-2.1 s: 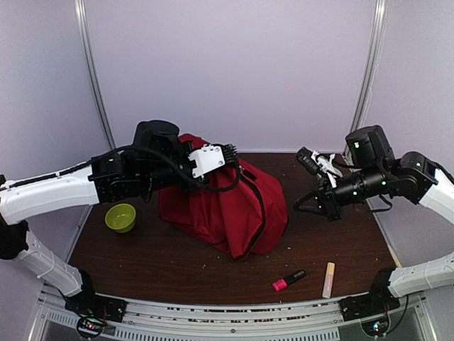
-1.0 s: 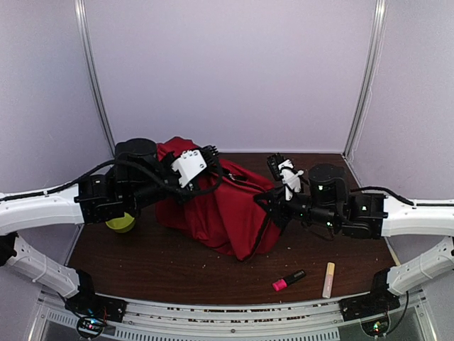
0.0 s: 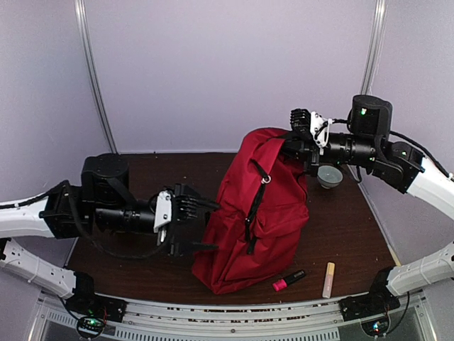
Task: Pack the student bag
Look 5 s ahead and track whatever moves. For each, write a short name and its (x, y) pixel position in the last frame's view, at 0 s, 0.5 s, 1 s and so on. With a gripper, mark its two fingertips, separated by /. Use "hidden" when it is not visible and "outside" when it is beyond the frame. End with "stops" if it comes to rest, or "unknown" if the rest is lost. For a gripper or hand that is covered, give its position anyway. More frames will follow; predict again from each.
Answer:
red backpack: (256, 215) (254, 220) (254, 225) (248, 216) (238, 198) (193, 186) (194, 202) (195, 206) stops
left gripper: (221, 207)/(218, 247) (216, 156)/(222, 201) (249, 155)/(247, 202) (249, 152)/(246, 185) (225, 149)/(225, 156) (207, 144)/(207, 148) (216, 159)/(216, 163) (218, 163)/(218, 167) stops
right gripper: (279, 144)/(279, 149) (275, 151)/(275, 156) (270, 157)/(270, 163) (271, 141)/(268, 153) (277, 109)/(269, 133) (257, 120)/(252, 130) (236, 147)/(235, 152) (230, 150)/(230, 158) (222, 152)/(226, 163) (232, 155)/(235, 162) (243, 154)/(244, 157)

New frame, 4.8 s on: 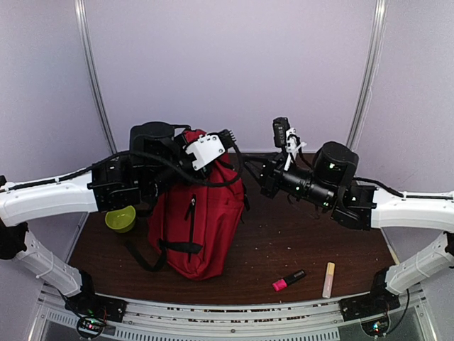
red backpack: (195, 207) (194, 207) (193, 208) (192, 208) (192, 209) (191, 209) (191, 209) (190, 210) (189, 211) (189, 214) (188, 217)
left gripper: (217, 164)/(217, 168) (215, 165)/(215, 169) (212, 166)/(212, 170) (207, 166)/(207, 171) (205, 168)/(205, 172) (204, 168)/(204, 173) (203, 168)/(203, 173) (200, 170)/(200, 174) (198, 171)/(198, 175) (197, 174)/(197, 178) (197, 175)/(197, 180)
right gripper: (242, 156)/(243, 160) (232, 156)/(233, 160) (216, 164)/(217, 169) (245, 185)/(244, 192) (240, 177)/(241, 181) (232, 180)/(233, 184) (228, 183)/(229, 187) (231, 183)/(232, 187) (234, 186)/(235, 190) (236, 197)/(237, 201) (238, 207)/(238, 210)

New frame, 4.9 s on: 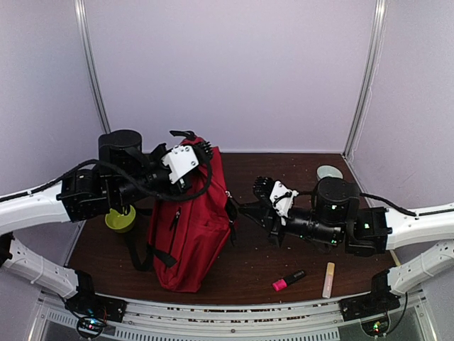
red backpack: (188, 217) (188, 218) (187, 220) (187, 211) (190, 201) (198, 199) (205, 198) (209, 201) (214, 202) (216, 202) (219, 202)
left gripper: (196, 175)/(196, 180) (197, 175)/(197, 180) (198, 176)/(198, 180) (189, 134)/(199, 158) (171, 97)/(193, 133) (183, 131)/(189, 165) (191, 160)/(184, 188) (187, 170)/(180, 178) (192, 173)/(192, 176) (200, 173)/(200, 176) (202, 173)/(202, 177)
right gripper: (238, 206)/(238, 210) (237, 210)/(237, 213) (238, 213)/(238, 217) (234, 183)/(235, 186) (231, 153)/(231, 157) (232, 151)/(232, 155) (236, 150)/(236, 154) (256, 149)/(256, 153) (269, 156)/(269, 159) (225, 191)/(225, 194) (233, 173)/(233, 177)

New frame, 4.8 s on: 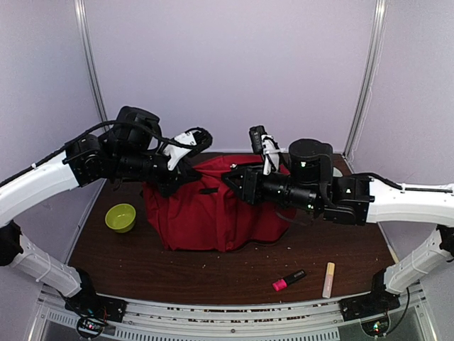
red backpack: (219, 202) (221, 202) (223, 201) (220, 199) (219, 198) (216, 194) (214, 196) (240, 184) (271, 197) (269, 207) (266, 203)
left gripper: (201, 173)/(201, 177) (202, 173)/(202, 177) (204, 173)/(204, 176) (198, 169)/(198, 173) (197, 166)/(197, 170) (193, 161)/(193, 165) (190, 165)/(190, 169) (196, 187)/(196, 190) (221, 205)/(229, 241) (232, 202)/(236, 235) (235, 206)/(245, 239)
right gripper: (221, 175)/(221, 178) (258, 169)/(258, 173) (279, 168)/(279, 172) (289, 158)/(290, 161) (289, 165)/(290, 169) (281, 176)/(282, 179) (271, 189)/(272, 193) (291, 135)/(290, 140) (277, 126)/(275, 138) (272, 130)/(271, 141) (270, 128)/(269, 139)

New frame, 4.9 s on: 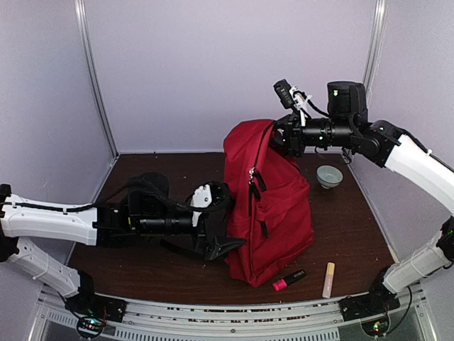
red backpack: (267, 203) (264, 201) (258, 200) (248, 203) (245, 207) (239, 213) (228, 212) (215, 204) (240, 210) (247, 214) (245, 216)
left gripper: (235, 205)/(246, 242) (234, 207)/(238, 223) (231, 205)/(231, 208) (229, 197)/(229, 200) (229, 194)/(229, 197) (217, 195)/(217, 198) (196, 198)/(196, 201) (175, 202)/(175, 204) (182, 204)/(189, 223) (205, 196)/(217, 210) (223, 193)/(226, 199)
right gripper: (271, 128)/(270, 140) (264, 127)/(263, 136) (265, 146)/(265, 151) (259, 188)/(260, 192) (240, 196)/(240, 200) (256, 187)/(257, 190) (268, 176)/(269, 179) (267, 164)/(268, 168) (261, 161)/(262, 165) (256, 161)/(257, 165) (255, 161)/(256, 165)

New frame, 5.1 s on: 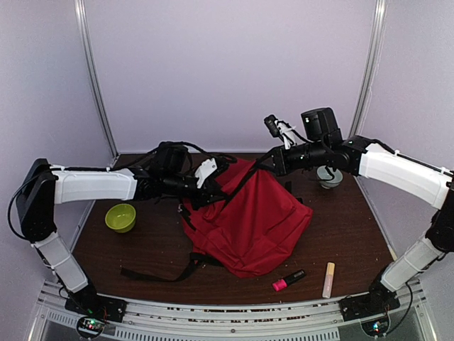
red backpack: (245, 216) (224, 210) (202, 204) (207, 213) (215, 220) (214, 220) (206, 225) (201, 224) (200, 222) (204, 213) (212, 205)
left gripper: (227, 193)/(226, 198) (216, 182)/(214, 186) (204, 171)/(202, 175) (204, 172)/(202, 176) (208, 180)/(205, 184) (198, 180)/(195, 185) (181, 198)/(178, 202) (175, 206)/(172, 210) (175, 187)/(169, 197) (166, 197)/(160, 205) (196, 220)/(193, 225)
right gripper: (255, 161)/(256, 165) (247, 162)/(248, 165) (238, 162)/(239, 165) (225, 174)/(225, 177) (228, 193)/(228, 197) (255, 189)/(256, 192) (282, 247)/(288, 252) (292, 276)/(300, 280) (233, 240)/(240, 246) (236, 212)/(242, 218) (245, 172)/(248, 177)

